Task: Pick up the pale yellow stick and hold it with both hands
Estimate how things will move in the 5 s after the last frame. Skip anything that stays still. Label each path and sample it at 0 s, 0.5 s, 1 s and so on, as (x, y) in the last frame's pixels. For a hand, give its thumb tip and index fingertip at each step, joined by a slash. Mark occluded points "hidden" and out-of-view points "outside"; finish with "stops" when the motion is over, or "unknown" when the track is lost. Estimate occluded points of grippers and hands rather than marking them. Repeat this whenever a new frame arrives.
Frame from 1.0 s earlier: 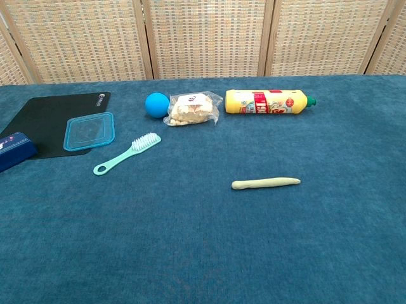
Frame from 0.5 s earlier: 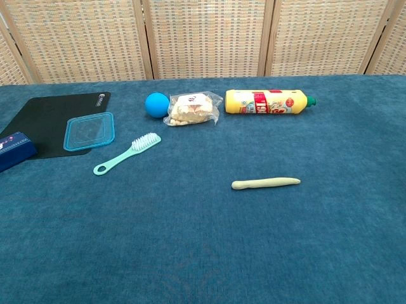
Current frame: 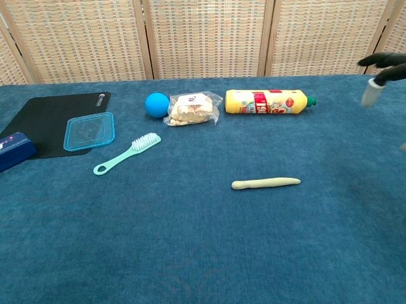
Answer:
pale yellow dough stick: (266, 183) (266, 183) (266, 183) (265, 183) (265, 185) (259, 180) (239, 160) (215, 145) (197, 142) (192, 145) (194, 144)
left robot hand: outside outside outside outside outside outside outside (35, 66)/(48, 26) (100, 125)/(121, 92) (148, 143)/(167, 113) (154, 154)/(167, 130)
right robot hand: (401, 148)/(365, 105) (314, 167)/(303, 149) (293, 182)/(285, 170) (286, 186)/(280, 177) (284, 188)/(280, 179) (278, 183)/(275, 174) (260, 167)/(258, 158) (235, 154)/(235, 146) (216, 151)/(217, 143) (211, 153)/(212, 146) (213, 152)/(214, 145)

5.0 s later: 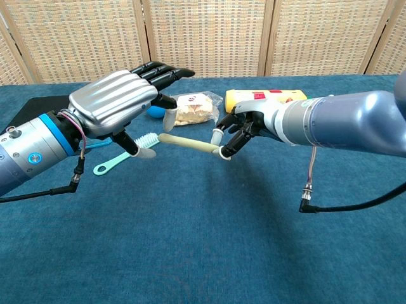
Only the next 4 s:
pale yellow dough stick: (194, 144) (193, 145) (196, 144) (197, 144) (200, 144) (203, 144) (203, 141) (185, 127) (113, 120)
left robot hand: (154, 154)/(167, 130) (165, 155)/(174, 132) (175, 148)/(181, 132) (178, 144)/(182, 133) (182, 141)/(186, 133) (184, 141)/(188, 134) (180, 138)/(182, 130) (146, 121)/(147, 114) (92, 104)/(93, 98)
right robot hand: (213, 152)/(214, 145) (213, 152)/(214, 145) (216, 151)/(216, 144) (216, 152)/(218, 146) (219, 153)/(220, 146) (222, 153)/(222, 146) (227, 149)/(228, 143) (250, 136)/(252, 131) (287, 130)/(289, 125)

